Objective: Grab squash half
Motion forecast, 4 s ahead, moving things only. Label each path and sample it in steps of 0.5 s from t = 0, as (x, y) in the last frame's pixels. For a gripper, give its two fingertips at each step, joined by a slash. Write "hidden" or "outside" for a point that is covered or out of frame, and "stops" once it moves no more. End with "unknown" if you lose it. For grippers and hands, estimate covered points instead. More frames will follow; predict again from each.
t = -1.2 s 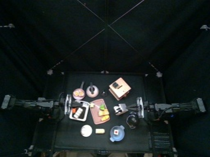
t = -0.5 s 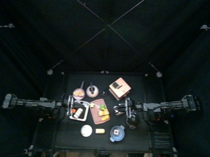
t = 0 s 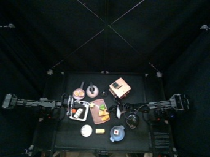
robot's right gripper: (110, 109)/(110, 109) (103, 119)/(103, 118) (101, 118)/(103, 114) (103, 113)/(107, 108) (103, 115)/(107, 110) (103, 115)/(107, 109) (103, 115)/(108, 109) (104, 115)/(108, 110) (103, 113)/(107, 108)

